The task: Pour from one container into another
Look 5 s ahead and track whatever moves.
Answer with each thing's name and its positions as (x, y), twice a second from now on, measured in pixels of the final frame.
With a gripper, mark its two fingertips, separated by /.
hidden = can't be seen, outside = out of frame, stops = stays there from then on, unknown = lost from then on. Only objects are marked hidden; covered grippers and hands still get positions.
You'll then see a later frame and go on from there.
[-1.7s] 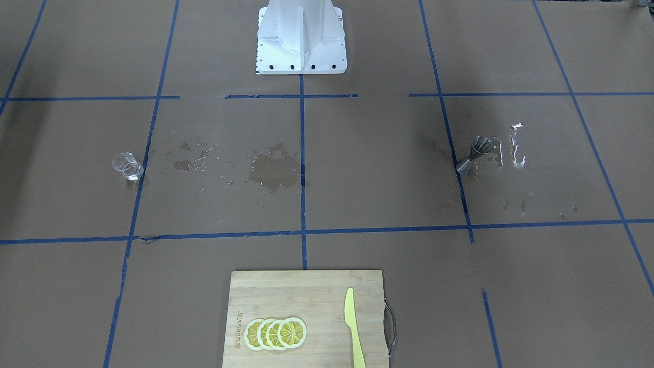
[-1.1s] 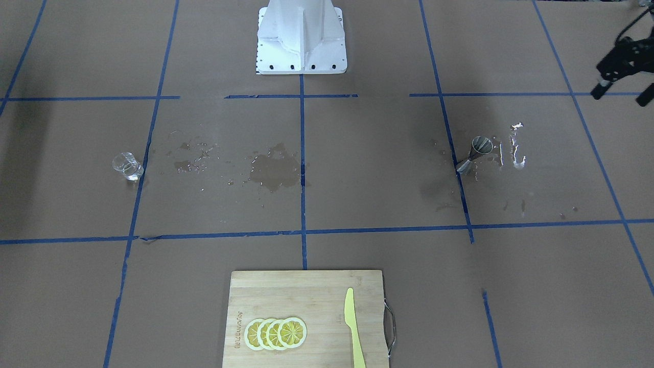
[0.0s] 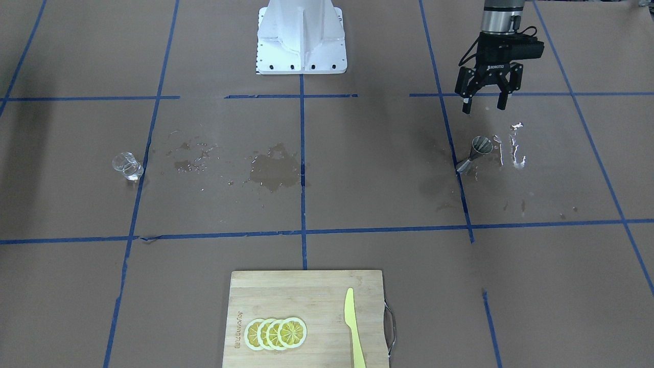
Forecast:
steel jigger: (474, 154) (474, 154) (474, 154) (474, 154) (474, 154) (474, 154) (475, 153) (476, 152) (447, 143) (417, 132) (386, 122)
robot's left gripper: (499, 111)/(467, 114) (490, 133)/(458, 140) (491, 150)/(460, 159) (491, 159)/(462, 168) (493, 162)/(465, 171) (491, 164)/(468, 172) (487, 168)/(472, 173) (483, 168)/(472, 172) (473, 160)/(466, 162) (434, 149)/(426, 149) (382, 143)/(373, 141)

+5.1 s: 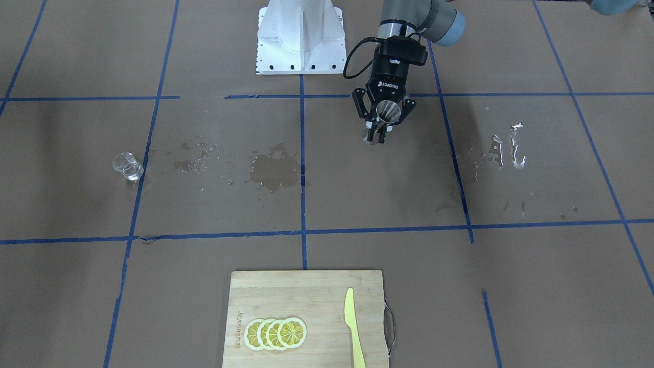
steel jigger: (381, 121) (374, 125) (368, 130) (364, 134) stops
robot's left gripper: (380, 144)/(371, 142) (365, 146)/(357, 143) (359, 152)/(351, 148) (359, 156)/(351, 153) stops
robot's right gripper: outside (74, 133)/(32, 133) (140, 129)/(100, 129) (134, 137)/(95, 139) (138, 152)/(99, 153) (141, 158)/(103, 159) (151, 165)/(113, 165) (148, 167)/(111, 167) (150, 168)/(113, 168) (147, 170)/(116, 170) (146, 171)/(117, 171)

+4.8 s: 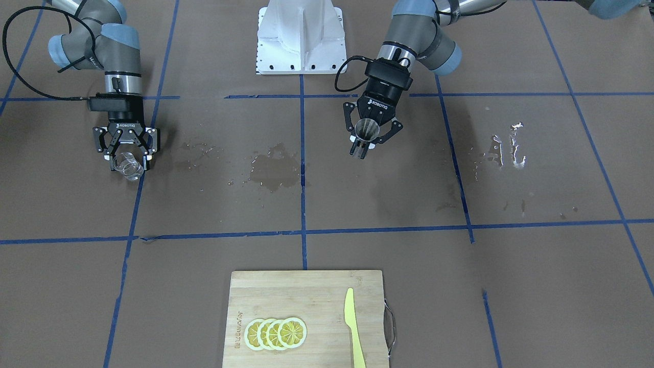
steel jigger: (364, 137) (363, 137) (363, 137) (363, 137) (349, 132) (335, 126) (321, 124) (309, 130) (296, 131) (290, 130) (286, 130)
clear glass measuring cup: (128, 167) (128, 165) (128, 164) (128, 163) (160, 156) (196, 149) (224, 140) (234, 130) (237, 131) (247, 135) (256, 136)
robot's left gripper: (360, 159)/(352, 155) (360, 159)/(352, 156) (360, 159)/(351, 156) (359, 159)/(350, 155) (349, 154)/(341, 150) (331, 147)/(324, 142) (317, 143)/(311, 138) (309, 150)/(303, 145) (296, 150)/(290, 145) (288, 149)/(283, 143) (286, 150)/(281, 145)
robot's right gripper: (147, 171)/(116, 171) (146, 171)/(118, 171) (143, 172)/(123, 172) (142, 169)/(122, 170) (158, 160)/(136, 163) (208, 151)/(187, 158) (240, 144)/(221, 153) (243, 131)/(224, 140) (243, 132)/(224, 141) (255, 136)/(237, 144) (263, 140)/(246, 147)

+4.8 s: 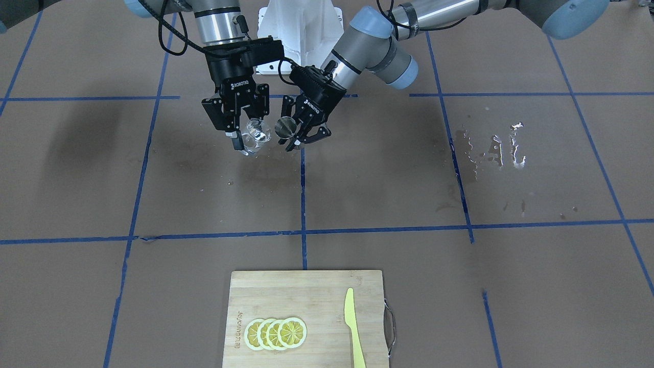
clear glass measuring cup: (253, 137) (259, 134) (264, 132) (269, 129) (272, 127) (274, 125) (273, 125) stops
robot's right gripper: (259, 139)/(241, 147) (267, 139)/(251, 146) (269, 137)/(254, 143) (269, 135)/(256, 140) (270, 132)/(259, 136) (273, 130)/(264, 133) (272, 130)/(264, 133) (269, 130)/(261, 133) stops

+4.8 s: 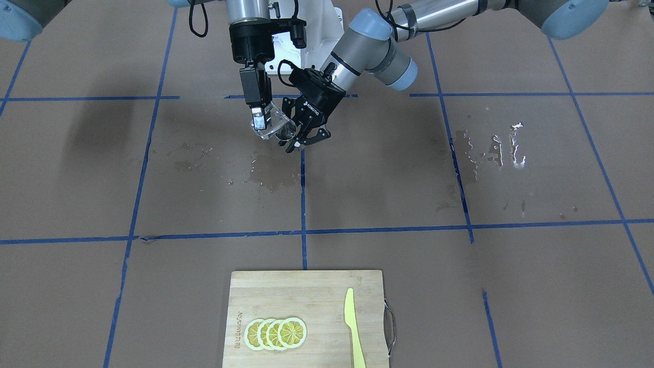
steel jigger: (287, 130) (286, 131) (286, 132) (287, 133) (288, 134) (290, 136) (292, 138) (316, 142) (368, 146) (431, 151) (472, 153)
clear glass measuring cup: (270, 122) (270, 122) (268, 121) (267, 119) (261, 118) (247, 114) (233, 111) (186, 125) (147, 136) (116, 144) (96, 151)
robot's left gripper: (287, 152)/(281, 146) (286, 152)/(280, 147) (286, 152)/(280, 147) (286, 153)/(281, 148) (287, 155)/(282, 149) (287, 155)/(282, 150) (289, 157)/(284, 152) (307, 164)/(301, 159) (361, 169)/(353, 165) (428, 170)/(419, 168) (488, 176)/(479, 175)
robot's right gripper: (266, 128)/(261, 128) (266, 127)/(262, 127) (266, 127)/(263, 127) (267, 121)/(262, 121) (263, 122)/(254, 123) (264, 120)/(249, 121) (246, 120)/(222, 121) (201, 134)/(173, 137) (158, 147)/(130, 150) (128, 153)/(106, 153) (111, 164)/(89, 162)

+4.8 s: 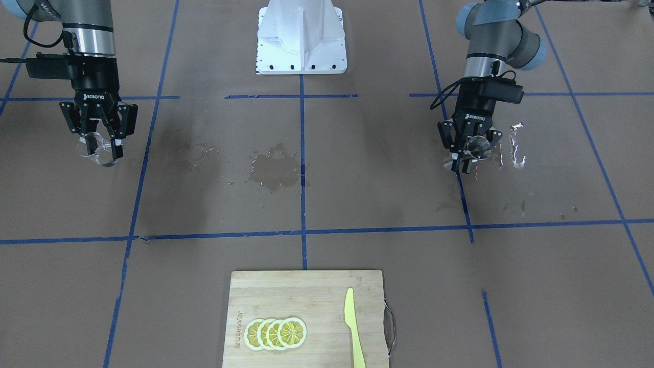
steel jigger: (469, 153) (477, 153) (486, 153) (489, 152) (485, 152) (481, 151) stops
robot's left gripper: (464, 174)/(455, 172) (507, 177)/(499, 178) (496, 173)/(488, 174) (489, 171)/(481, 172) (480, 168)/(472, 169) (479, 168)/(472, 169) (482, 171)/(474, 171) (484, 171)/(475, 172) (486, 171)/(473, 172) (489, 166)/(459, 168) (494, 155)/(461, 155)
robot's right gripper: (116, 158)/(94, 156) (106, 170)/(84, 167) (107, 167)/(85, 166) (110, 167)/(89, 165) (114, 165)/(93, 164) (108, 161)/(87, 160) stops

